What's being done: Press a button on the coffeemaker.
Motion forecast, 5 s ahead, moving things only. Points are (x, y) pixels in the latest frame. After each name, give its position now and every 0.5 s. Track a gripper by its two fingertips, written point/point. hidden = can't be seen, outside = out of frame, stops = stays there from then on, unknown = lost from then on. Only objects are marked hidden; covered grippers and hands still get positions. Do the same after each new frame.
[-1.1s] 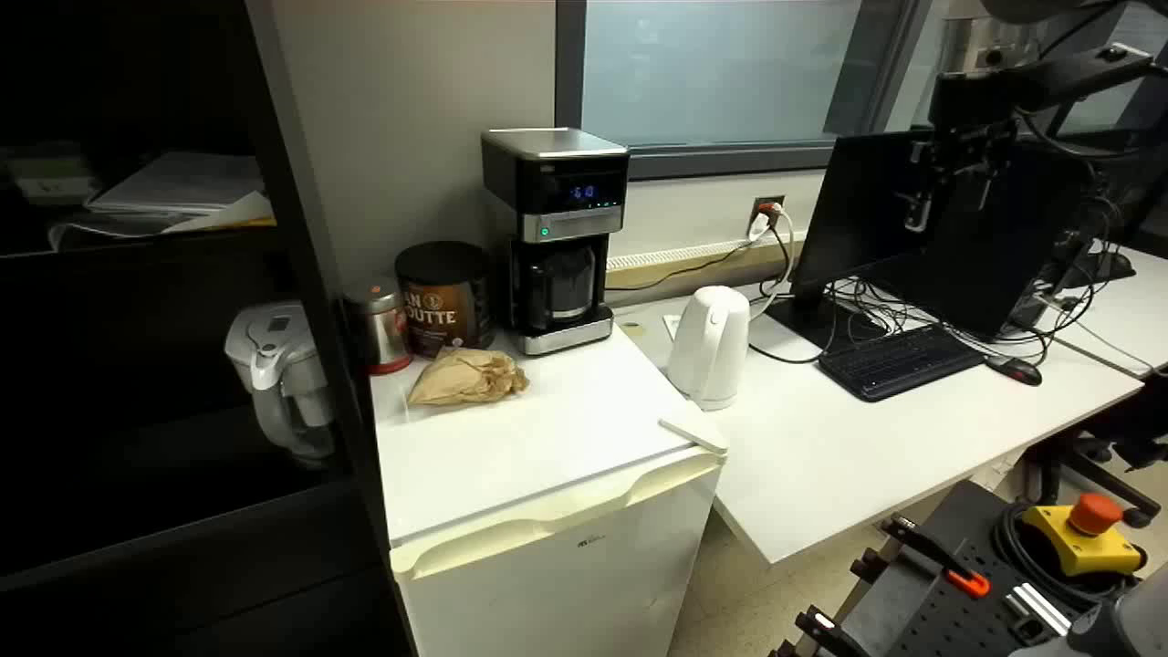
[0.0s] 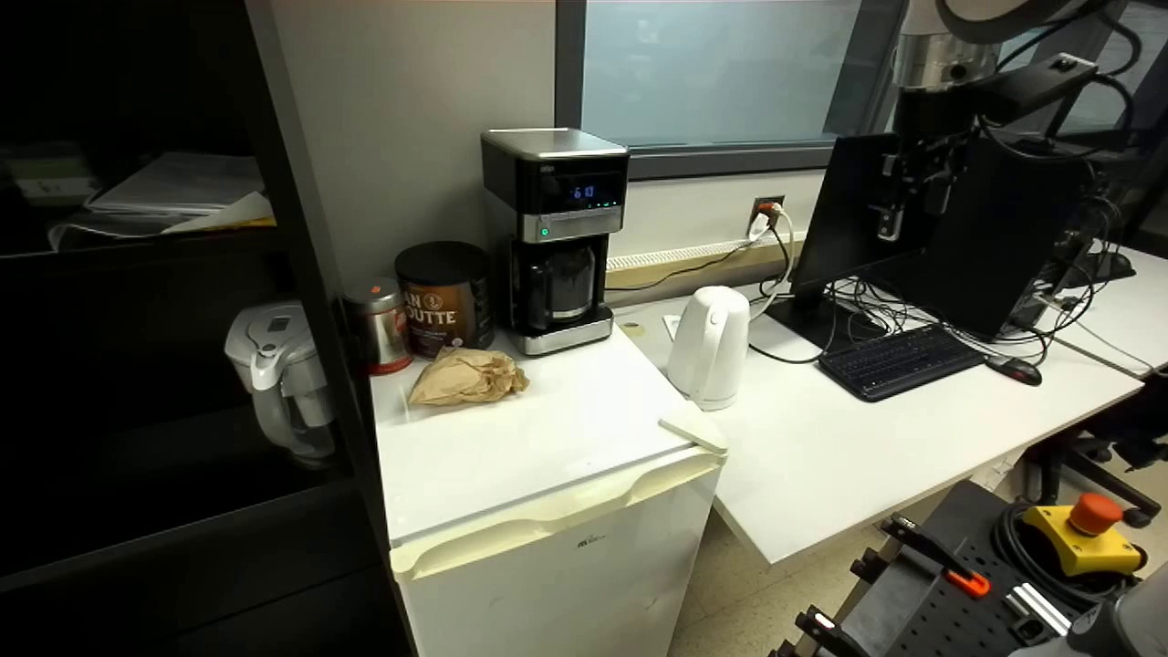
gripper: (936, 211)/(892, 235) (862, 215)/(843, 246) (796, 226)/(797, 243) (732, 233)/(732, 234) (687, 234)/(688, 234) (652, 231)/(653, 232) (625, 225)/(625, 226) (603, 219)/(604, 220) (602, 218)/(603, 219) (602, 223)/(603, 224) (605, 227)/(606, 228)

